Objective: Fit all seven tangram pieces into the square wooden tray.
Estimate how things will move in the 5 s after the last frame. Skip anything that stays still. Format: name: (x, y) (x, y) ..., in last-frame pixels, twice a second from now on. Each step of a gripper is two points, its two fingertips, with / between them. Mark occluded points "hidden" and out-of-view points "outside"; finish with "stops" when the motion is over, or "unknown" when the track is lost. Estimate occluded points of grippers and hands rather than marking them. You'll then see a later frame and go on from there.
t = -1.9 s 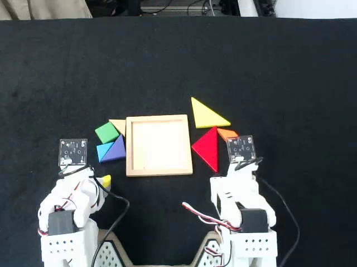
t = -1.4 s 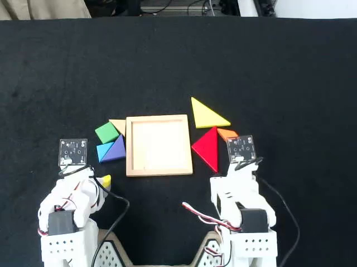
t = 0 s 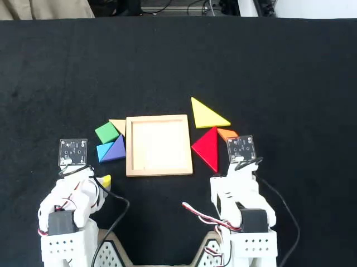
left gripper: (83, 178)/(109, 176) (83, 178)/(109, 176) (83, 178)/(109, 176) (83, 178)/(109, 176) (83, 178)/(109, 176) (83, 178)/(109, 176) (80, 176)/(107, 173) (74, 160)/(102, 157) (72, 136)/(101, 132) (75, 125)/(105, 120) (79, 123)/(108, 120)
right gripper: (216, 175)/(243, 172) (216, 175)/(243, 172) (216, 175)/(243, 172) (216, 175)/(243, 172) (216, 175)/(243, 172) (216, 175)/(243, 172) (216, 175)/(243, 172) (217, 166)/(243, 164) (222, 134)/(246, 132) (228, 105)/(250, 103) (231, 107)/(252, 104)

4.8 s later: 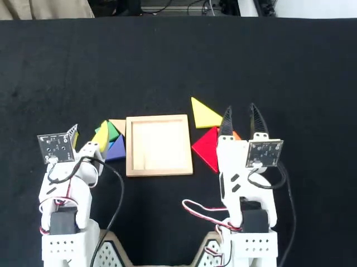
left gripper: (77, 124)/(106, 120) (81, 122)/(110, 121) (84, 124)/(113, 125) (77, 122)/(110, 123) (68, 110)/(105, 114) (95, 108)/(127, 115) (101, 113)/(130, 117) (78, 118)/(105, 116) (72, 115)/(99, 110) stops
right gripper: (230, 106)/(252, 103) (231, 108)/(253, 106) (229, 112)/(251, 110) (235, 114)/(259, 110) (246, 107)/(275, 102) (242, 79)/(272, 75) (215, 98)/(239, 89) (202, 117)/(220, 107) (203, 121)/(219, 109) (203, 123)/(218, 110) (203, 124)/(218, 111)

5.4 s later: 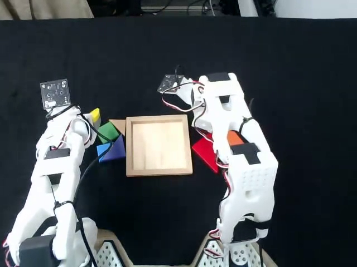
large yellow triangle: hidden (205, 116) (205, 116) hidden hidden (210, 116) hidden hidden hidden (164, 140) (164, 143)
left gripper: (71, 114)/(98, 108) (71, 114)/(98, 108) (71, 114)/(98, 108) (71, 114)/(98, 108) (71, 114)/(98, 108) (71, 114)/(98, 108) (71, 114)/(98, 108) (69, 114)/(96, 108) (66, 115)/(93, 108) (64, 115)/(90, 108) (61, 115)/(88, 108)
right gripper: (203, 125)/(218, 112) (203, 124)/(216, 111) (202, 123)/(212, 110) (202, 127)/(211, 111) (203, 129)/(213, 113) (207, 126)/(216, 113) (208, 123)/(217, 110) (197, 129)/(205, 116) (183, 138)/(189, 124) (170, 147)/(173, 131) (166, 152)/(170, 135)

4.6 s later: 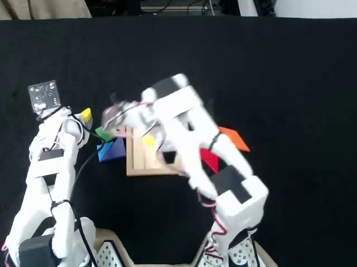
large yellow triangle: (164, 140) (164, 143) (165, 146) (160, 151) (160, 152) (160, 152) (160, 152) (160, 152) (160, 152) (155, 148) (147, 145)
left gripper: (63, 115)/(89, 108) (61, 115)/(87, 108) (59, 115)/(85, 107) (57, 115)/(83, 107) (55, 116)/(80, 107) (103, 122)/(129, 127) (161, 142)/(177, 160) (159, 146)/(172, 162) (159, 145)/(170, 159) (155, 139)/(166, 151) (144, 132)/(158, 142)
right gripper: (167, 149)/(170, 133) (166, 152)/(170, 136) (166, 155)/(169, 139) (162, 160)/(164, 144) (168, 140)/(171, 121) (215, 105)/(234, 90) (228, 124)/(248, 118) (235, 130)/(254, 127) (235, 132)/(254, 128) stops

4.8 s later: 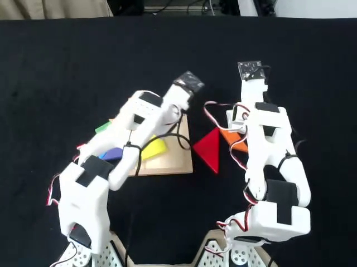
large yellow triangle: (150, 144) (142, 146) (135, 148) (135, 148) (135, 148) (135, 148) (136, 148) (137, 149) stops
large red triangle: (210, 149) (210, 149) (210, 149) (210, 149) (210, 149) (210, 149) (212, 152) (218, 157) (223, 159) hidden hidden
small tan triangle: (119, 125) hidden hidden (109, 123) stops
left gripper: (148, 132)/(162, 142) (139, 130)/(153, 140) (137, 129)/(151, 138) (164, 133)/(179, 137) (176, 133)/(195, 130) (172, 128)/(193, 121) (175, 140)/(197, 136) (183, 150)/(205, 149) (172, 149)/(194, 147) (132, 136)/(154, 130) (91, 123)/(114, 114)
right gripper: (234, 133)/(254, 130) (234, 133)/(254, 130) (235, 133)/(255, 130) (240, 133)/(260, 130) (240, 133)/(260, 131) (240, 133)/(260, 131) (240, 133)/(260, 131) (240, 133)/(260, 131) (237, 138)/(257, 134) (229, 150)/(248, 142) (222, 161)/(240, 150)

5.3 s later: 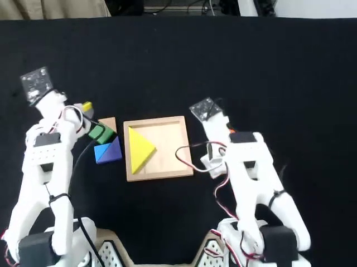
large red triangle: hidden hidden hidden (224, 159) (226, 160) (206, 156) (175, 157) (169, 163) (162, 164) hidden hidden
left gripper: (67, 115)/(90, 103) (67, 115)/(89, 103) (66, 114)/(89, 103) (66, 114)/(88, 102) (66, 113)/(88, 102) (61, 115)/(82, 103) (52, 118)/(73, 104) stops
right gripper: (217, 168)/(235, 155) (216, 167)/(233, 154) (215, 166)/(231, 153) (217, 165)/(230, 152) (221, 164)/(232, 151) (203, 161)/(210, 147) (174, 166)/(175, 149) (167, 171)/(168, 155) (161, 172)/(162, 156) (159, 173)/(159, 157) (157, 174)/(158, 157)

